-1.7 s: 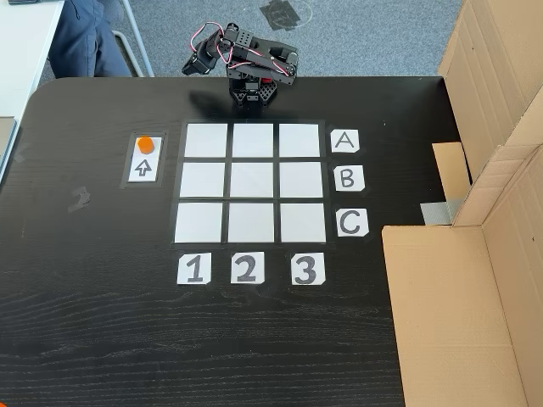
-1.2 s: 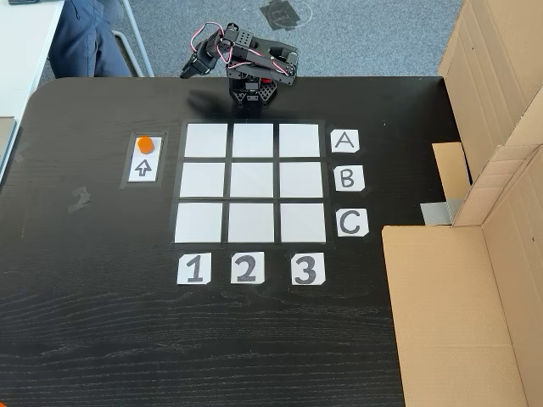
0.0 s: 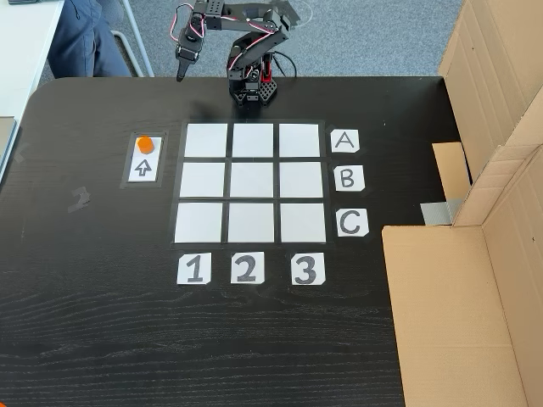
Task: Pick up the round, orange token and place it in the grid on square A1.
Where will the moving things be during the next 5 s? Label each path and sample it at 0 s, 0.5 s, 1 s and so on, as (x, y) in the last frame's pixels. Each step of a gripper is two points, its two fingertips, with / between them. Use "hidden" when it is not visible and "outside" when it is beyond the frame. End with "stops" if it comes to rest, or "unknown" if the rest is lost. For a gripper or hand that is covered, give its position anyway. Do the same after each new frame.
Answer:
gripper: (181, 76)/(184, 65) (176, 83)/(177, 72) (164, 96)/(164, 84) (151, 121)/(151, 108) (153, 137)/(153, 123) (153, 144)/(153, 131) (151, 148)/(151, 134) (150, 149)/(150, 136) (149, 150)/(149, 141) (149, 150)/(149, 141) (148, 141)/(148, 133)

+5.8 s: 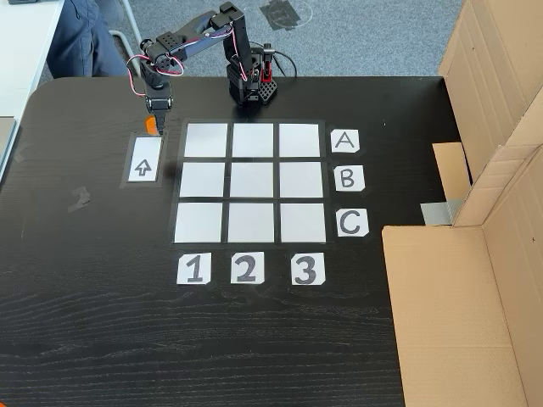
round orange token: (153, 125) (177, 118) (196, 113) (204, 116) (205, 122) (204, 126) (204, 131) stops
gripper: (162, 130)/(161, 122) (187, 117)/(185, 110) (206, 114)/(202, 107) (213, 117)/(209, 110) (214, 125)/(210, 118) (213, 131)/(209, 124) (211, 134)/(208, 126) (211, 134)/(208, 126) (212, 134)/(207, 123) (210, 135)/(203, 120) (193, 138)/(187, 124)

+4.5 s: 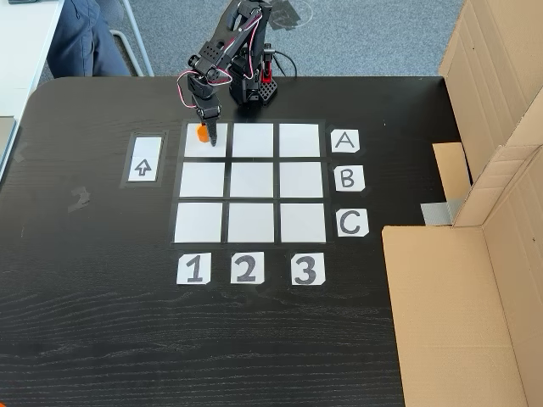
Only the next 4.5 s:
gripper: (210, 135)/(203, 120) (193, 138)/(187, 124) (159, 121)/(156, 108) (136, 71)/(137, 59) (149, 35)/(155, 24) (160, 54)/(168, 41) (165, 64)/(172, 52) (172, 74)/(176, 65) (183, 81)/(184, 78) (183, 80)/(183, 80)

